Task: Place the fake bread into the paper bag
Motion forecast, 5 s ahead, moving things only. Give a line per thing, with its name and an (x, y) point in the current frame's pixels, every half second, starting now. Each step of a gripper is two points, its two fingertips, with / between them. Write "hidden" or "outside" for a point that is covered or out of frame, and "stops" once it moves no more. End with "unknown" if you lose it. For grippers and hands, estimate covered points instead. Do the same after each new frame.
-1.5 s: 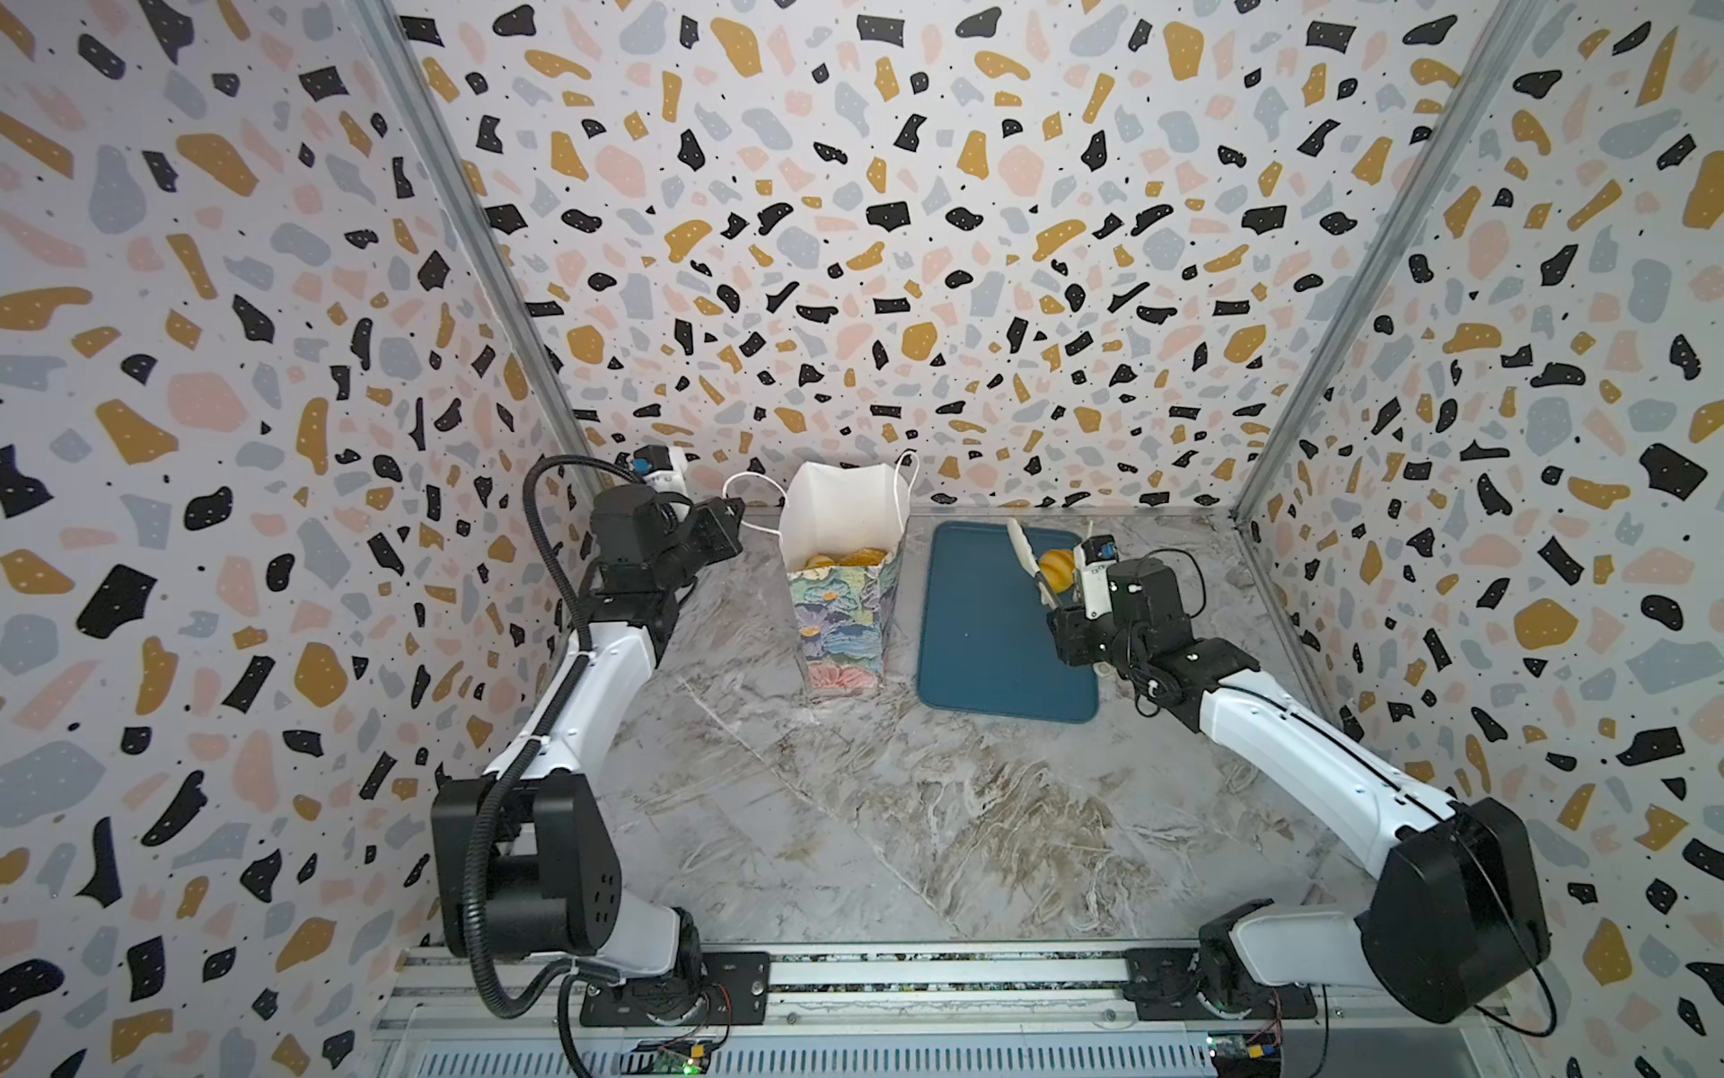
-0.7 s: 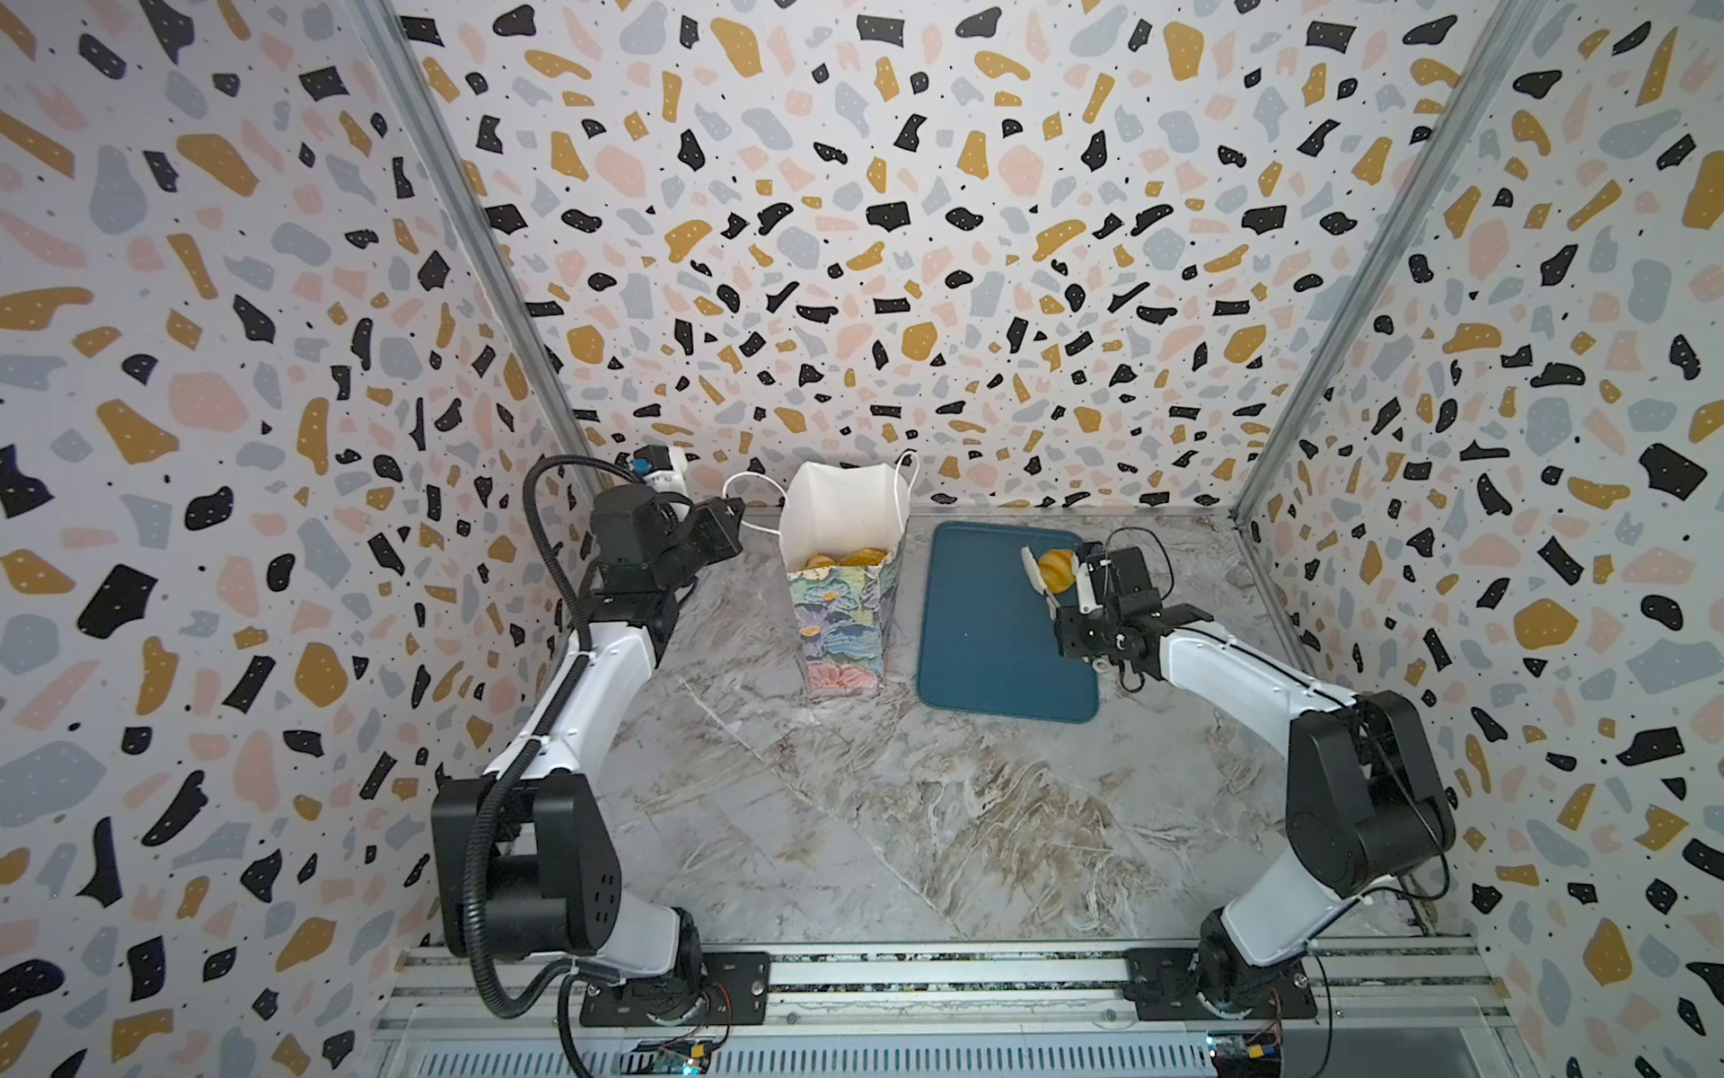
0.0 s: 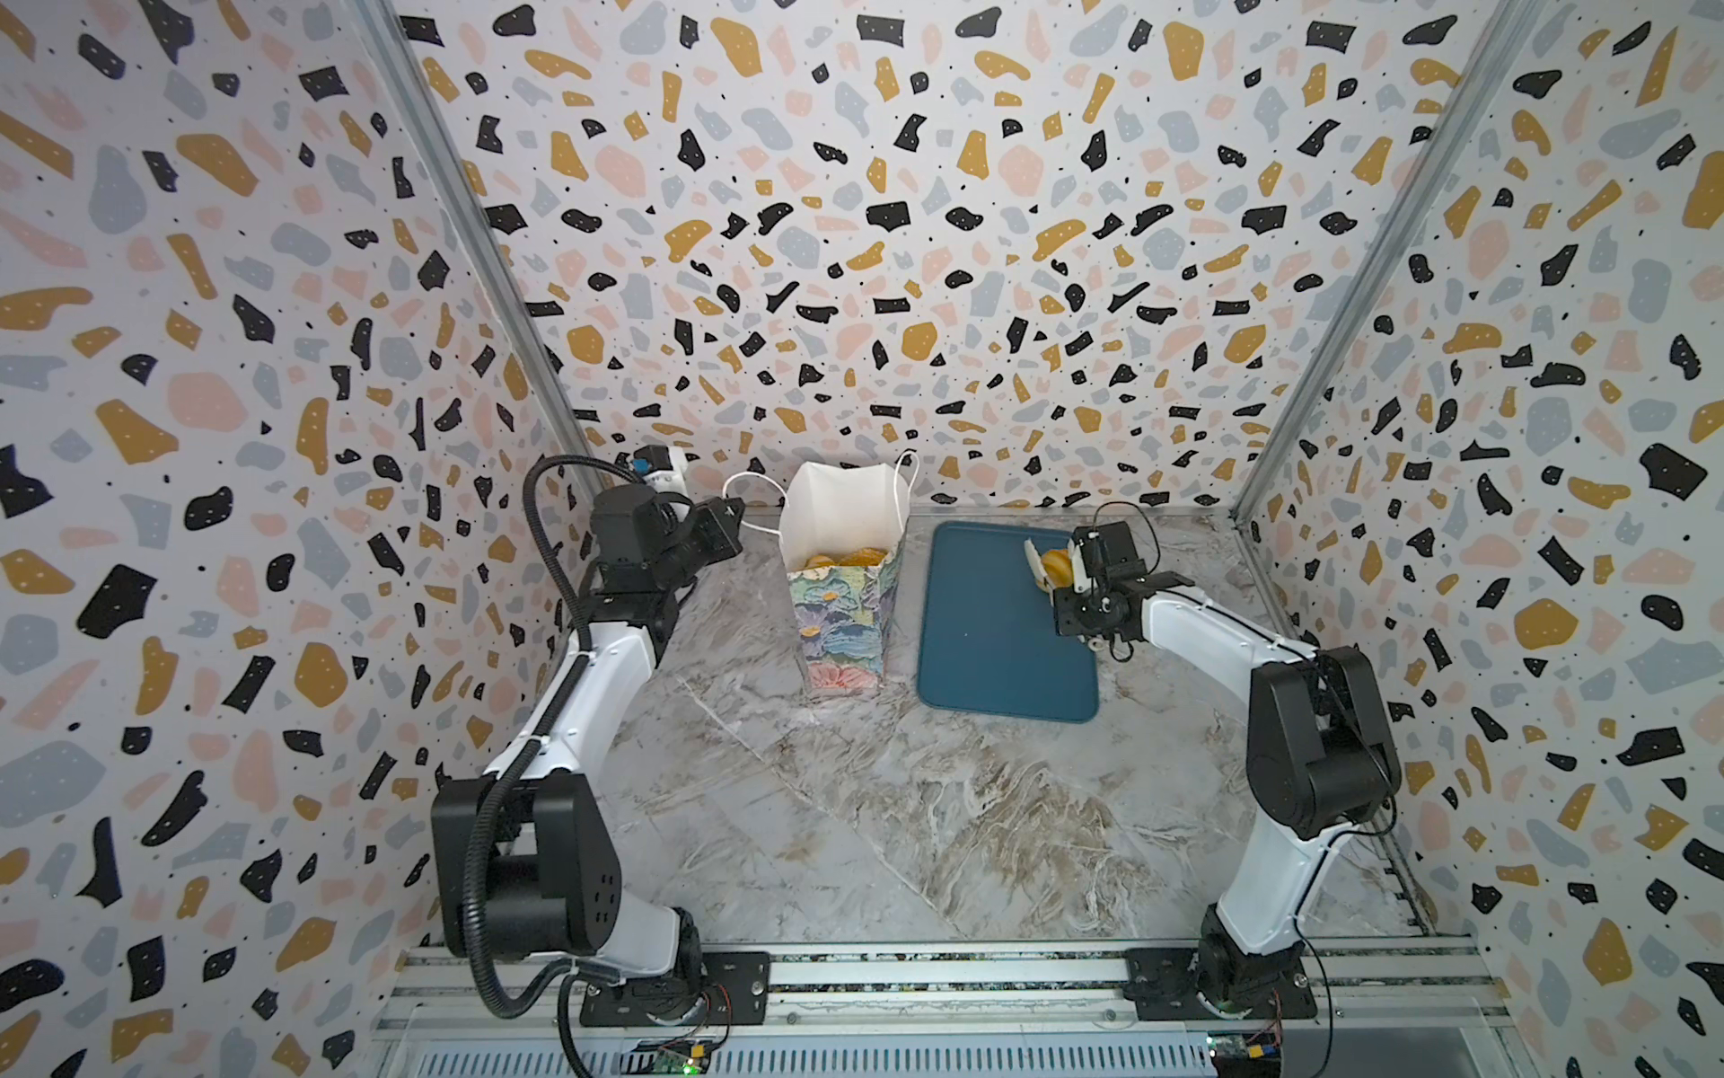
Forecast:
yellow fake bread: (1059, 569) (1059, 569) (1059, 569) (1059, 569) (1061, 578) (1061, 580) (1061, 581) (1058, 576) (1039, 550) (1020, 540) (1003, 527)
white-tipped metal tongs: (1069, 588) (1069, 588) (1069, 588) (1072, 590) (1074, 604) (1075, 609) (1075, 612) (1072, 611) (1059, 595) (1045, 589) (1028, 579)
robot's right gripper: (1056, 614)/(1089, 612) (1055, 615)/(1087, 614) (1055, 616)/(1086, 615) (1059, 617)/(1079, 616) (1061, 629)/(1079, 629) (1065, 647)/(1081, 647) (1069, 642)/(1085, 643) (1058, 641)/(1074, 642) (1045, 622)/(1060, 622) (1030, 616)/(1045, 615) (1013, 614)/(1028, 613)

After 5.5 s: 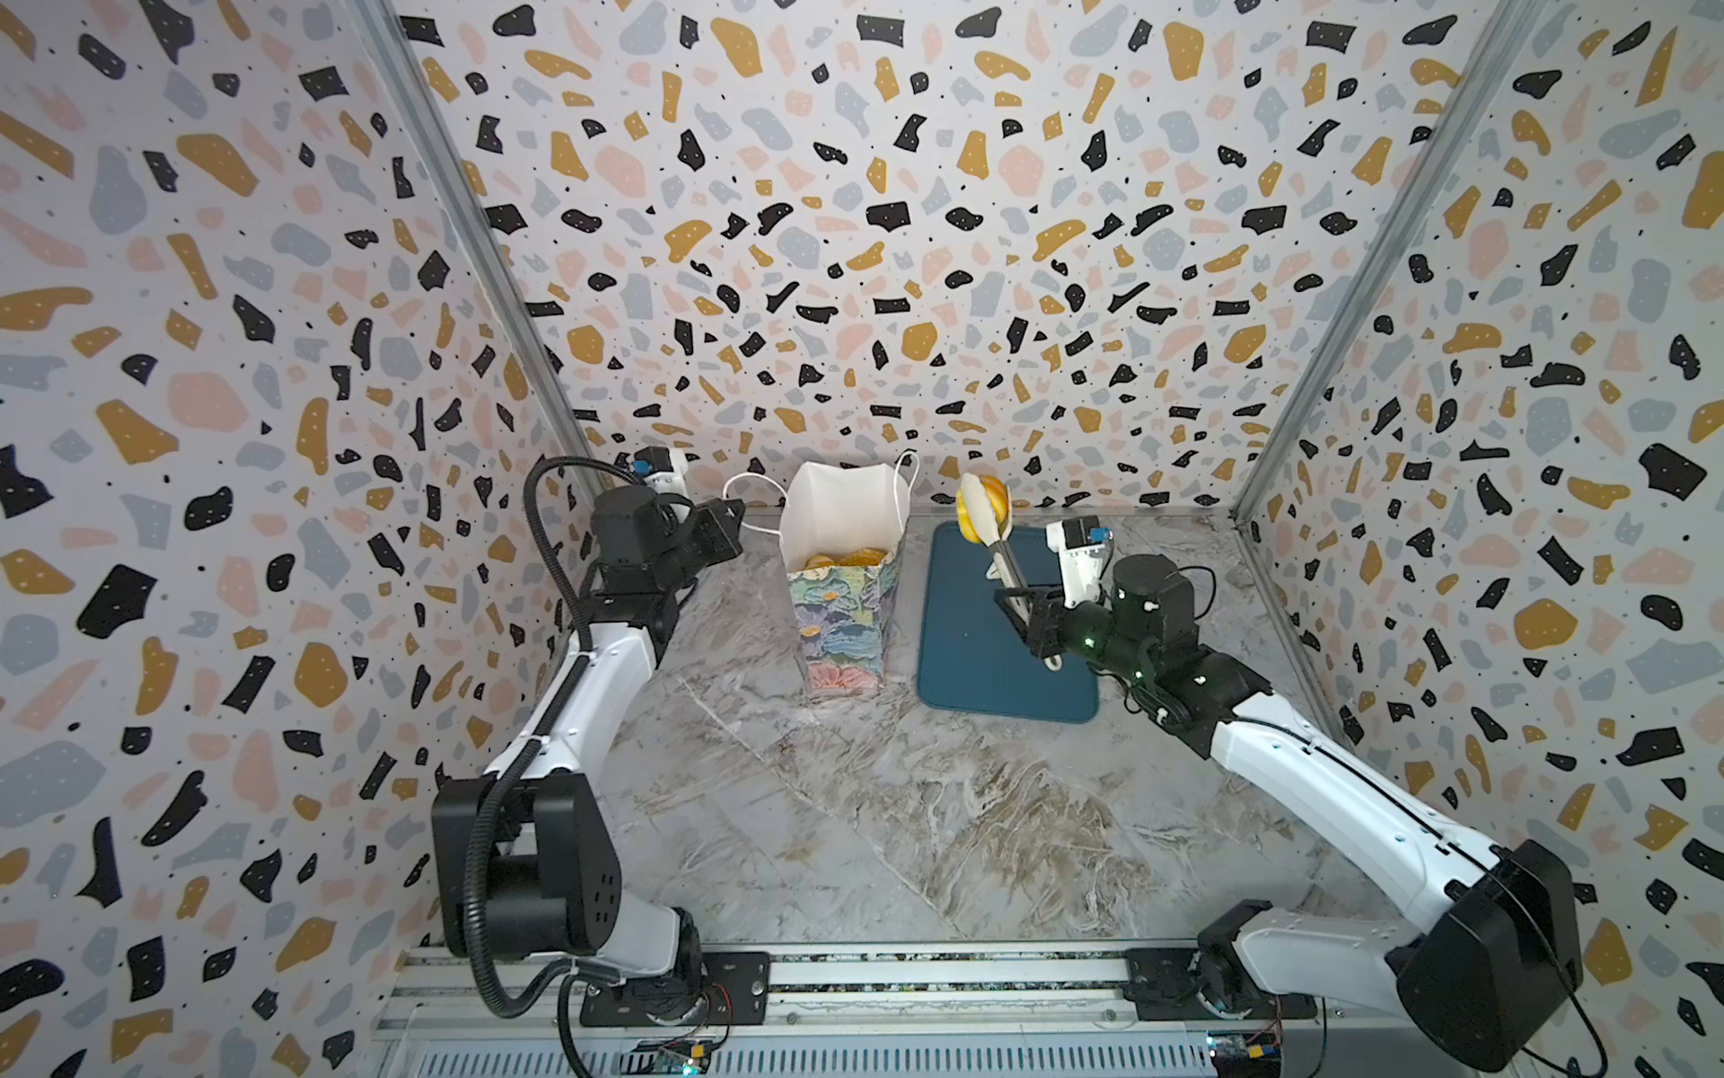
yellow fake bread: (983, 507) (948, 482) (898, 479) (856, 485) (843, 509) (843, 564) stops
white-tipped metal tongs: (1010, 563) (978, 539) (931, 532) (893, 533) (886, 543) (887, 548) (906, 538) (939, 533) (1026, 541) (1097, 559) (1139, 581)
robot's right gripper: (995, 595)/(1009, 592) (964, 573)/(979, 568) (924, 558)/(939, 552) (886, 571)/(901, 563) (877, 581)/(897, 570) (875, 586)/(902, 571) (887, 577)/(914, 561) (925, 573)/(954, 557) (1017, 571)/(1046, 562) (1080, 596)/(1110, 593) (1120, 612)/(1150, 613)

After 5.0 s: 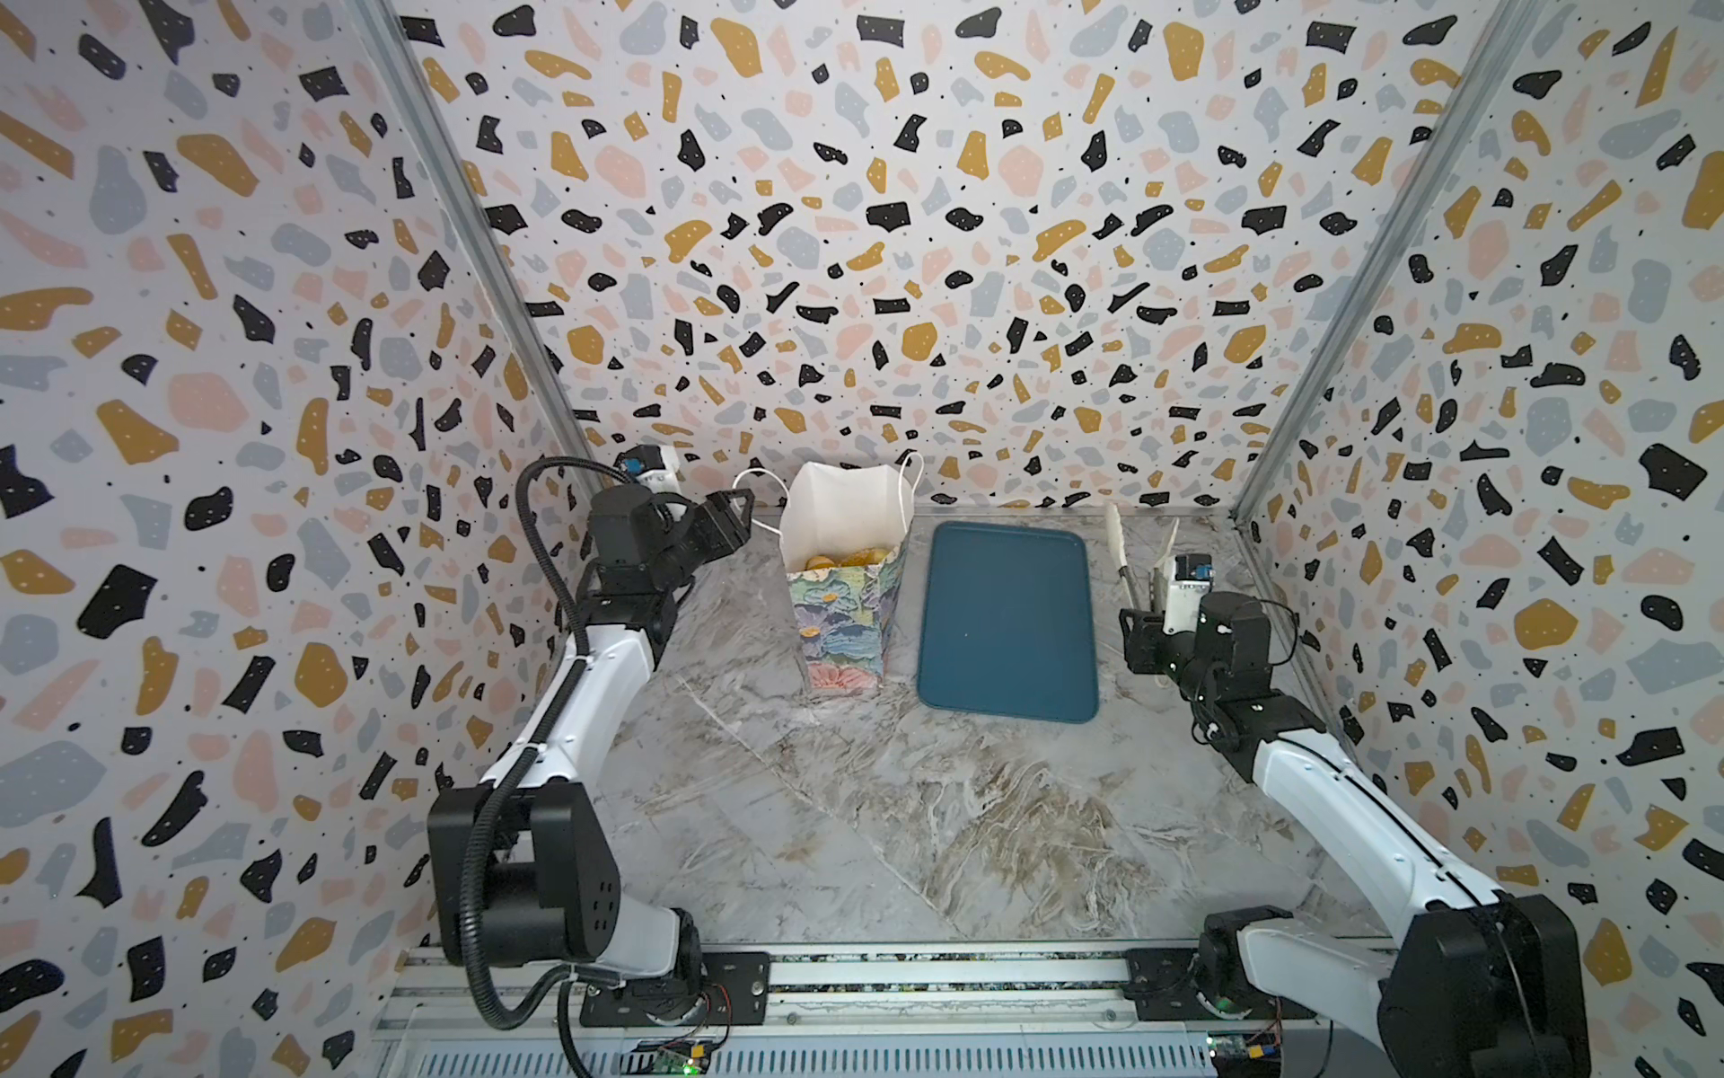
white-tipped metal tongs: (1142, 582) (1153, 608) (1150, 634) (1143, 649) stops
robot's left gripper: (718, 507)/(751, 495) (672, 491)/(731, 469) (652, 580)/(711, 549) (642, 614)/(702, 579) (636, 626)/(696, 590) (623, 648)/(683, 608) (608, 682)/(669, 640) (602, 691)/(668, 656) (618, 690)/(686, 664) (641, 682)/(710, 664) (641, 681)/(710, 664)
robot's right gripper: (1122, 613)/(1152, 614) (1133, 638)/(1163, 642) (1130, 660)/(1161, 664) (1125, 671)/(1157, 675) (1119, 673)/(1165, 678) (1121, 648)/(1185, 656) (1150, 651)/(1218, 667) (1167, 671)/(1236, 690) (1180, 674)/(1250, 698) (1182, 673)/(1251, 697) (1191, 666)/(1262, 690)

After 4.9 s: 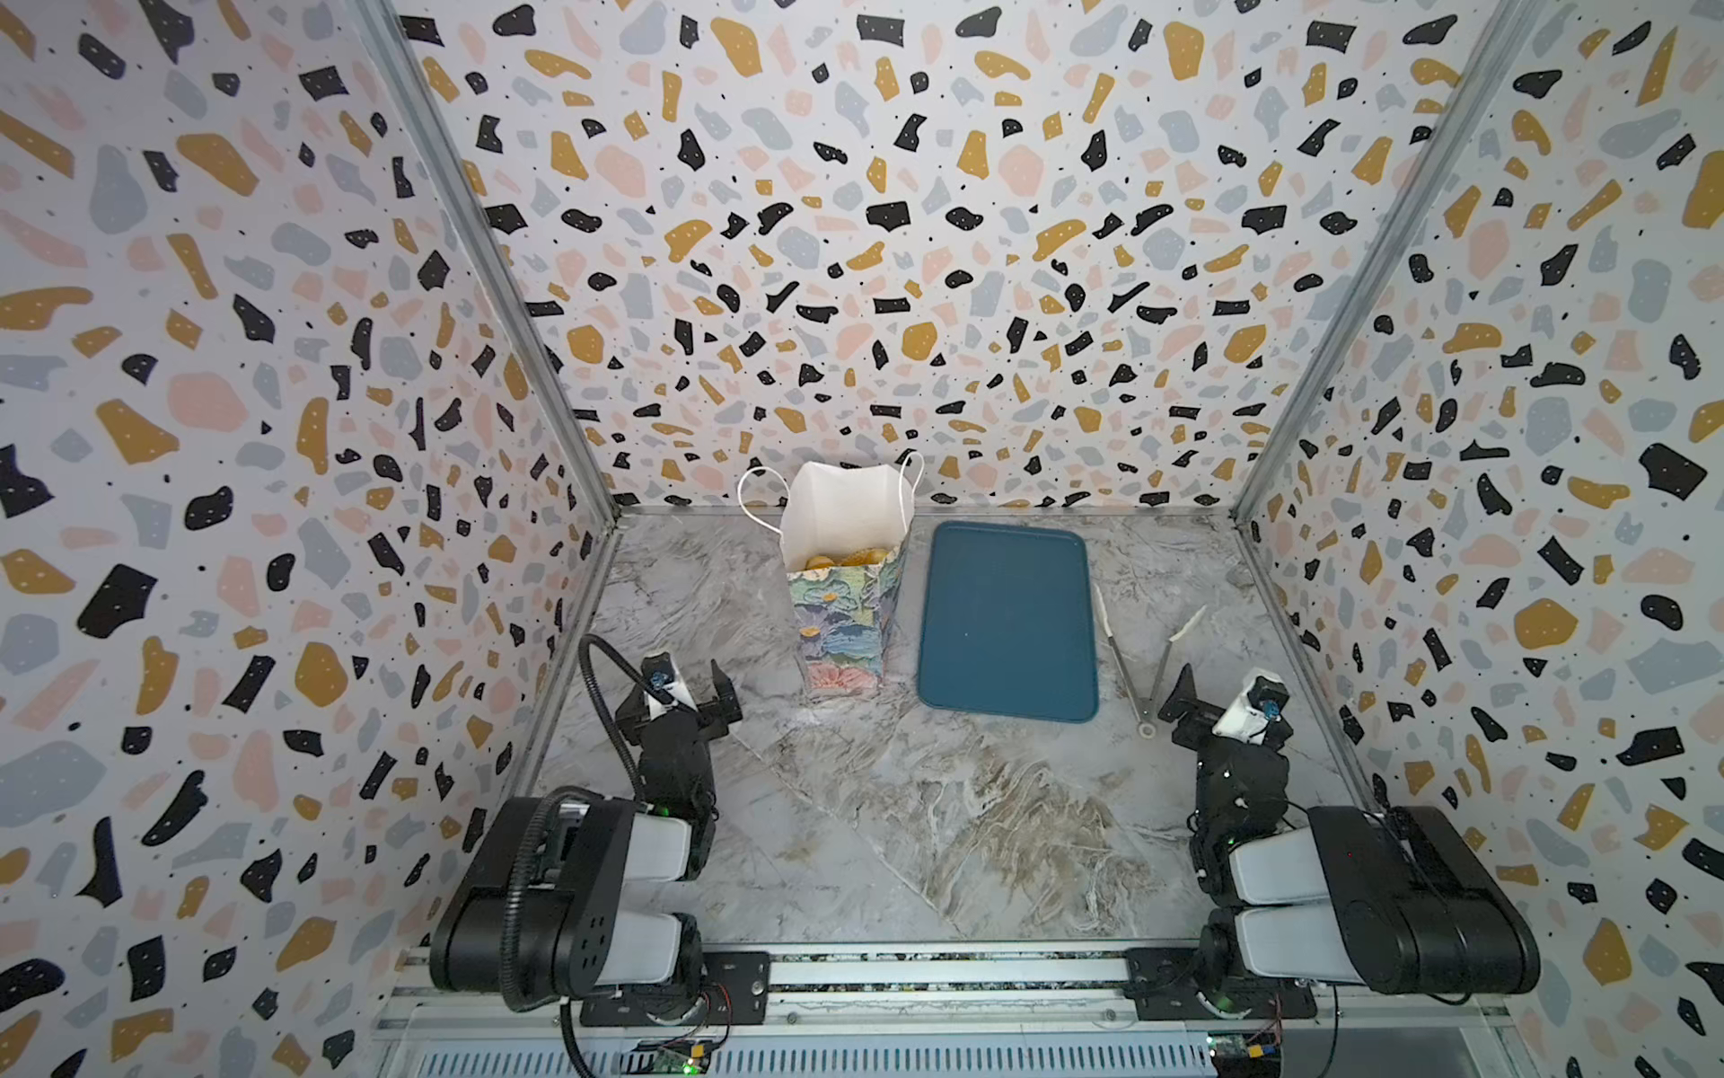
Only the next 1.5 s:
robot's right gripper: (1191, 669)/(1261, 694) (1150, 671)/(1220, 679) (1134, 653)/(1204, 656) (1134, 654)/(1204, 656)

